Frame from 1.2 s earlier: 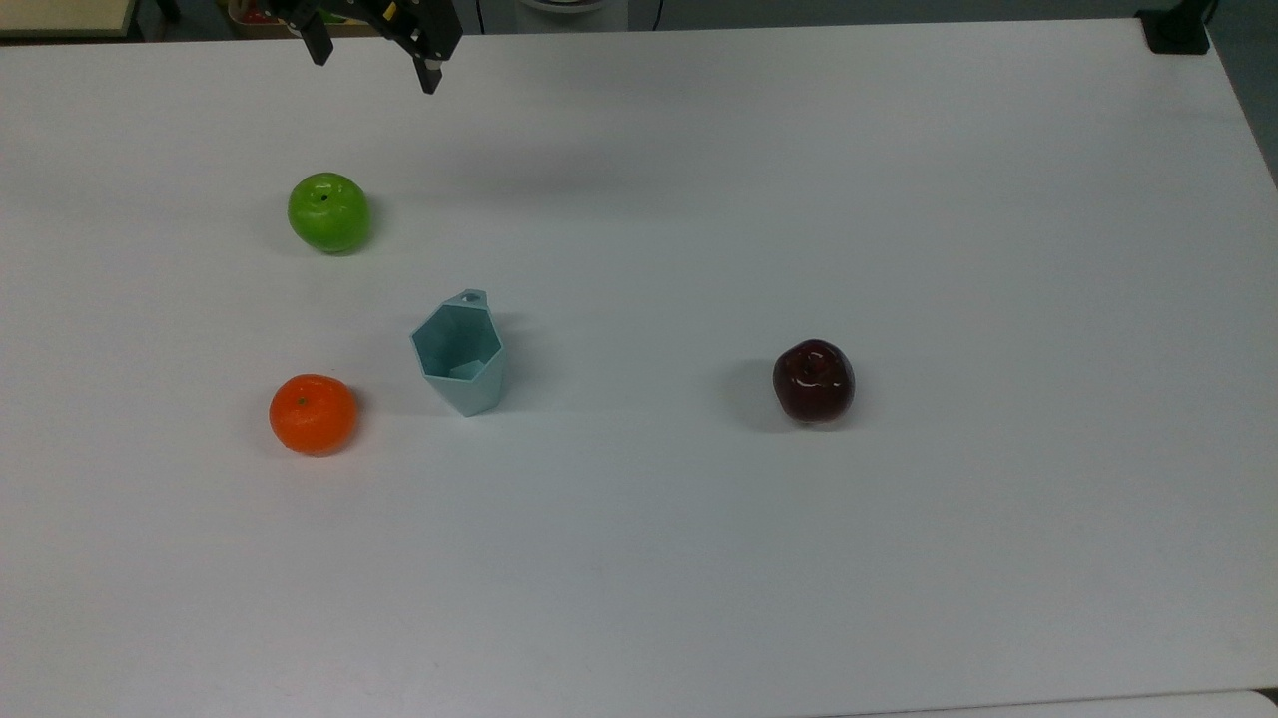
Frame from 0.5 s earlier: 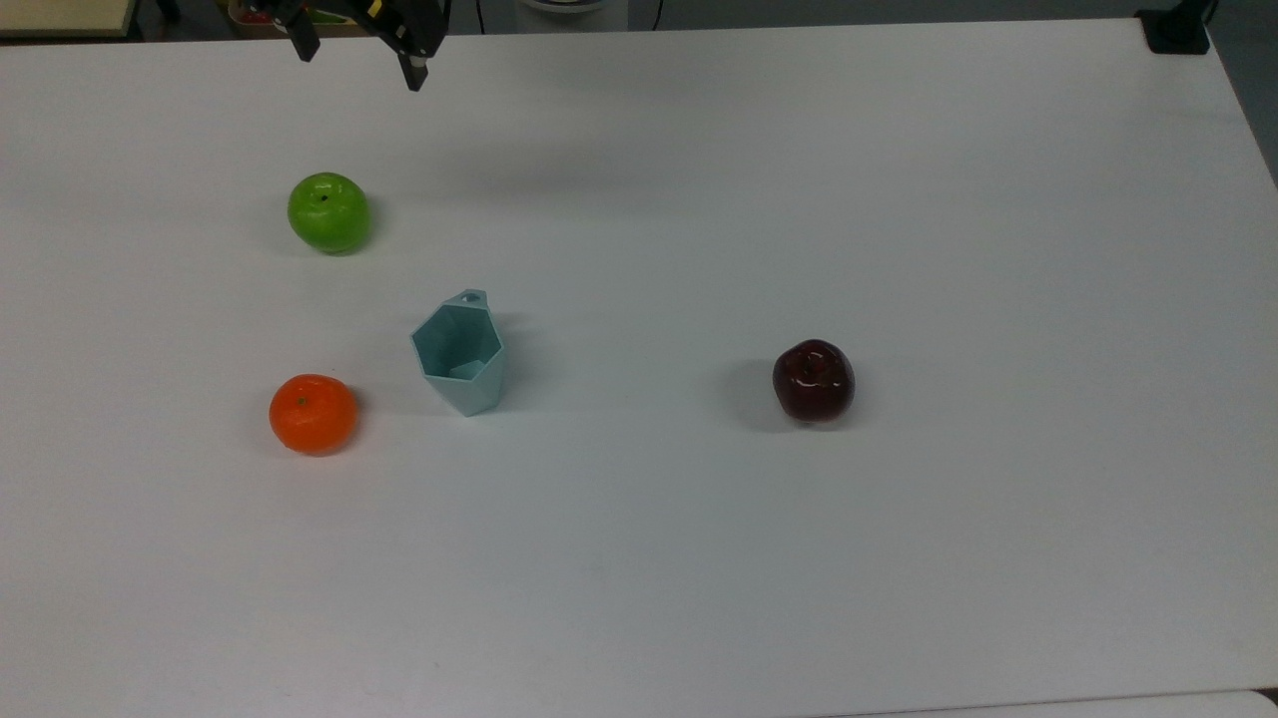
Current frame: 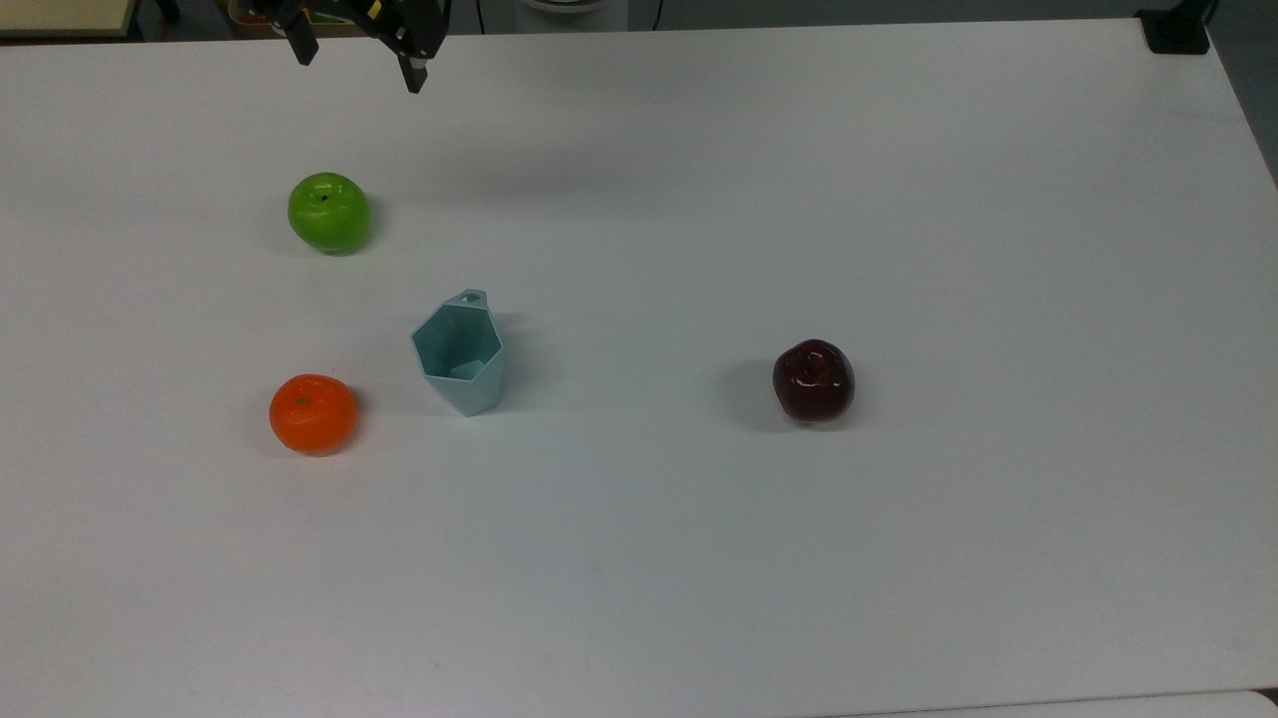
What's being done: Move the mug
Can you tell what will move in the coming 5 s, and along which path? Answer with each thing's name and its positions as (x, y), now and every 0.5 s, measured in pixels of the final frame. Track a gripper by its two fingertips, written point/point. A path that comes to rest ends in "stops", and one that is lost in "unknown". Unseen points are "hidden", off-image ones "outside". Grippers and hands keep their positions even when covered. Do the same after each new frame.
teal hexagonal mug: (461, 353) (461, 353) (461, 353) (461, 353) (461, 353) (461, 353) (462, 353) (461, 353) (463, 310) (470, 235) (505, 221)
gripper: (314, 62)/(412, 88) (315, 91)/(412, 116) (356, 144)/(448, 164) (421, 237)/(511, 251) (440, 276)/(521, 288) (449, 296)/(520, 305) (468, 316)/(502, 320) (473, 317)/(497, 320) (465, 281)/(491, 284) (476, 199)/(502, 200) (507, 188)/(531, 188)

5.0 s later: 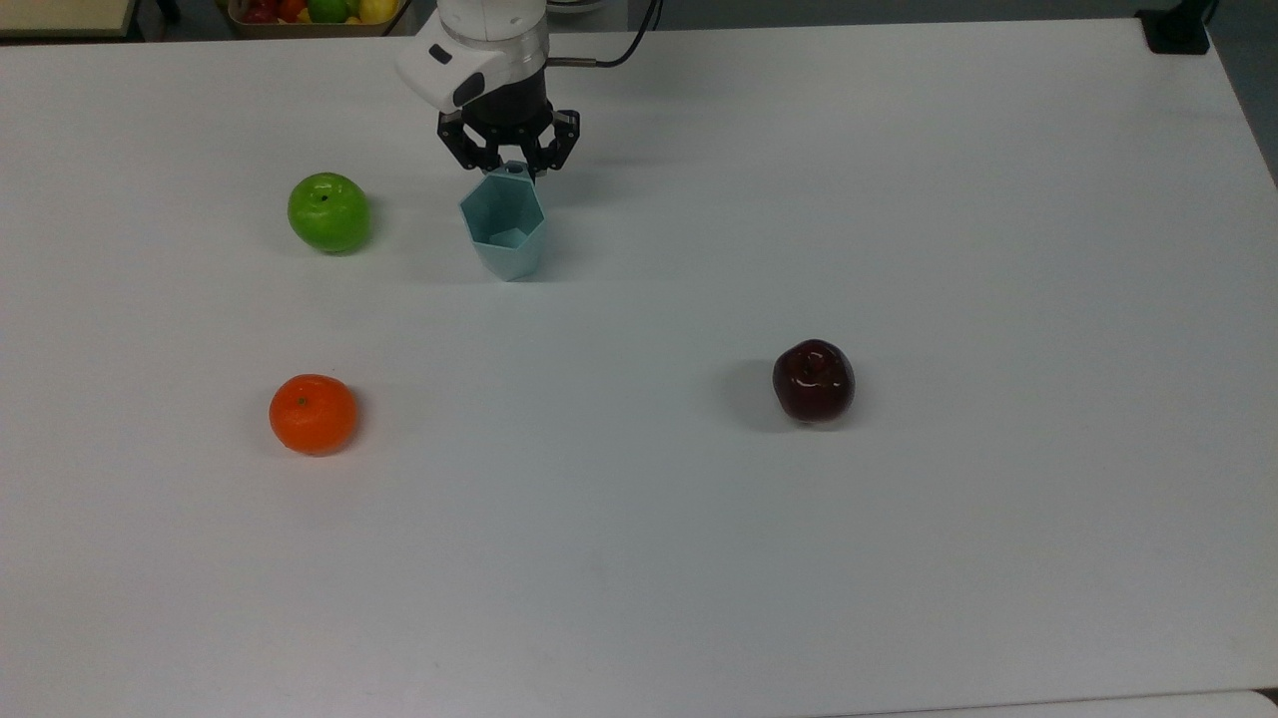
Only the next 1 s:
gripper: (507, 188)/(531, 188) (505, 186)/(547, 186) (477, 161)/(562, 160)

